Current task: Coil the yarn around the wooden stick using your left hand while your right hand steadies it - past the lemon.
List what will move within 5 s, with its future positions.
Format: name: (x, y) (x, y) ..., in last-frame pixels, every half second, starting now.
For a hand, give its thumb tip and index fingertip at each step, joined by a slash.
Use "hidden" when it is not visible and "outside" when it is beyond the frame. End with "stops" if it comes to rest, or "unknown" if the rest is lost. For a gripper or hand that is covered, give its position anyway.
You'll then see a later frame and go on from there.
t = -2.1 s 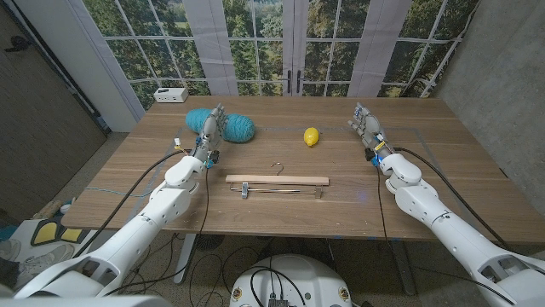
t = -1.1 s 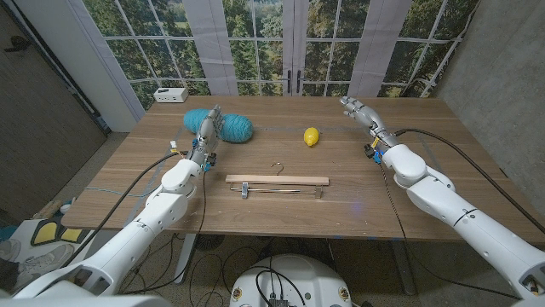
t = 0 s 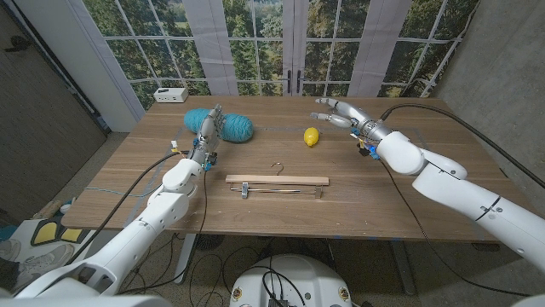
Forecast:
left hand: (224, 116)/(219, 105) (224, 115)/(219, 104) (224, 114)/(220, 103) (223, 113)/(220, 102) (222, 110)/(219, 98) (221, 104)/(215, 92) (218, 100)/(211, 88) (212, 101)/(203, 87) (206, 102)/(198, 87) stops
right hand: (311, 114)/(315, 101) (306, 125)/(311, 108) (302, 137)/(307, 116) (301, 149)/(305, 127) (299, 159)/(304, 136) (298, 165)/(302, 142) (297, 171)/(301, 149) (297, 175)/(299, 156) (299, 180)/(299, 162) (303, 185)/(302, 168) (307, 186)/(306, 172)

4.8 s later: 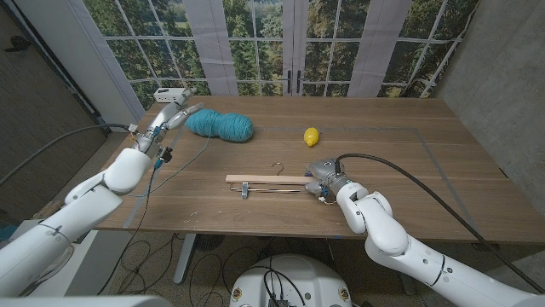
wooden hanger with metal clips: (278, 182) (278, 181) (281, 176) (282, 171) (281, 146) (279, 128) (272, 122) (262, 117) (255, 115) (249, 112) (246, 109)
left hand: (204, 105)/(196, 89) (204, 103)/(198, 89) (204, 102)/(198, 90) (203, 98)/(196, 83) (189, 96)/(180, 78) (176, 98)/(165, 78) (171, 108)/(164, 84) (178, 115)/(174, 87) (190, 118)/(188, 91) (198, 125)/(203, 100) (196, 128)/(211, 106)
right hand: (307, 187)/(306, 172) (308, 184)/(307, 172) (310, 183)/(310, 171) (310, 179)/(311, 167) (313, 161)/(315, 148) (314, 147)/(317, 134) (309, 142)/(312, 129) (302, 138)/(305, 125) (296, 136)/(300, 122) (293, 133)/(296, 119) (291, 131)/(295, 116)

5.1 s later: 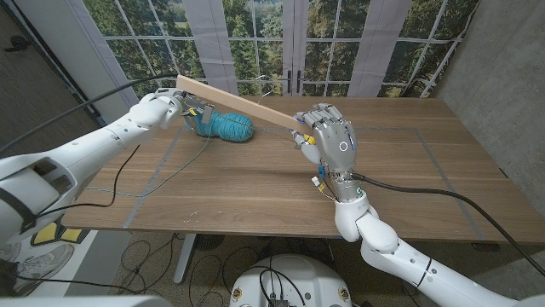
teal yarn skein: (219, 125) (221, 125) (220, 113) (219, 101) (219, 90) (215, 63) (204, 40) (208, 32) (214, 25) (231, 27) (227, 32)
wooden hanger with metal clips: (246, 108) (247, 108) (253, 107) (260, 105) (267, 104) (269, 107) (273, 112) (266, 110) (257, 108) (241, 107) (243, 105)
left hand: (195, 129)/(212, 107) (205, 132)/(215, 110) (202, 122)/(211, 99) (199, 112)/(207, 88) (196, 101)/(203, 78) (186, 78)/(192, 46) (173, 59)/(176, 17) (173, 49)/(177, 8) (177, 40)/(181, 0) (194, 38)/(199, 0) (189, 41)/(195, 0)
right hand: (290, 130)/(295, 116) (290, 130)/(294, 116) (294, 129)/(298, 116) (299, 129)/(303, 115) (303, 129)/(307, 115) (305, 133)/(310, 119) (307, 135)/(311, 123) (301, 133)/(305, 121) (294, 131)/(298, 120) (280, 129)/(283, 116) (282, 126)/(286, 114)

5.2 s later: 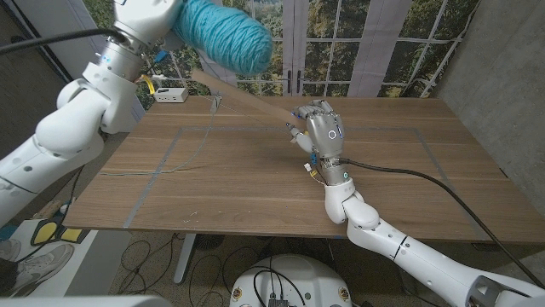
teal yarn skein: (220, 34) (202, 26) (184, 17) (186, 14) (202, 14) (210, 19) (218, 24) (216, 32) (206, 43) (197, 53) (203, 73)
wooden hanger with metal clips: (250, 103) (262, 108) (275, 112) (265, 113) (240, 111) (232, 117) (224, 123) (221, 121) (223, 113) (225, 106) (234, 89)
left hand: (181, 43)/(187, 0) (162, 37)/(167, 0) (143, 32)/(146, 0) (145, 29)/(147, 0) (162, 27)/(162, 0) (171, 32)/(173, 0) (180, 36)/(185, 0) (179, 44)/(185, 7) (172, 54)/(179, 19) (165, 64)/(172, 30) (170, 80)/(179, 51)
right hand: (288, 125)/(292, 113) (298, 130)/(303, 117) (309, 135)/(314, 122) (301, 134)/(306, 121) (281, 129)/(284, 117) (273, 132)/(275, 119) (265, 135)/(266, 122) (264, 134)/(265, 120) (268, 129)/(270, 115) (272, 124)/(275, 110) (278, 111)/(283, 98)

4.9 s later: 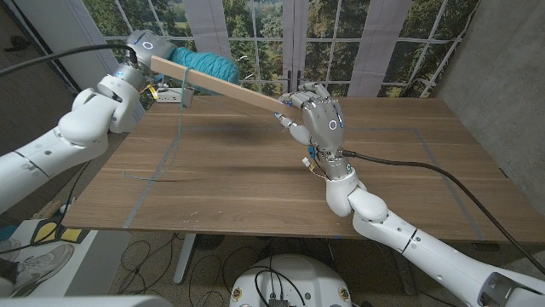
teal yarn skein: (203, 70) (202, 84) (203, 92) (201, 102) (198, 102) (196, 96) (210, 92) (227, 75) (238, 54) (241, 36) (229, 31)
wooden hanger with metal clips: (229, 91) (253, 78) (273, 67) (293, 67) (301, 68) (301, 71) (298, 73) (288, 79) (279, 94) (265, 107) (256, 110)
left hand: (170, 78)/(179, 49) (169, 90)/(179, 62) (170, 97)/(182, 71) (169, 105)/(183, 79) (165, 104)/(181, 77) (160, 98)/(177, 69) (174, 95)/(190, 65) (190, 84)/(204, 46) (202, 66)/(213, 22) (205, 51)/(214, 5) (193, 48)/(203, 2)
right hand: (275, 113)/(280, 101) (289, 101)/(295, 87) (305, 93)/(313, 81) (323, 93)/(330, 81) (330, 94)/(337, 82) (330, 97)/(337, 84) (326, 97)/(334, 85) (320, 104)/(326, 91) (312, 114)/(317, 103) (299, 124)/(303, 112) (293, 127)/(296, 115)

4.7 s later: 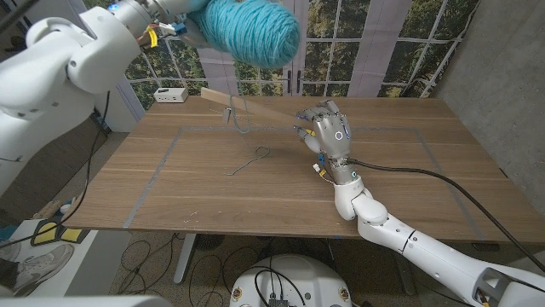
teal yarn skein: (241, 29) (221, 33) (202, 37) (187, 47) (187, 54) (187, 61) (194, 70) (220, 90) (243, 107) (250, 107) (246, 95)
wooden hanger with metal clips: (258, 111) (254, 110) (250, 109) (255, 101) (272, 89) (290, 76) (303, 66) (305, 63) (307, 71) (315, 89) (319, 93)
left hand: (204, 46)/(213, 0) (187, 49)/(196, 4) (170, 52)/(179, 8) (156, 63)/(165, 21) (156, 71)/(166, 30) (156, 79)/(166, 38) (164, 87)/(173, 48) (189, 100)/(202, 67) (209, 109)/(227, 79) (214, 108)/(233, 76) (207, 96)/(228, 62)
right hand: (294, 127)/(297, 115) (292, 127)/(296, 114) (291, 126)/(294, 113) (295, 121)/(300, 108) (306, 114)/(313, 102) (318, 106)/(326, 95) (325, 99)/(335, 89) (326, 96)/(336, 85) (328, 100)/(337, 89) (339, 105)/(343, 95) (341, 106)/(345, 96)

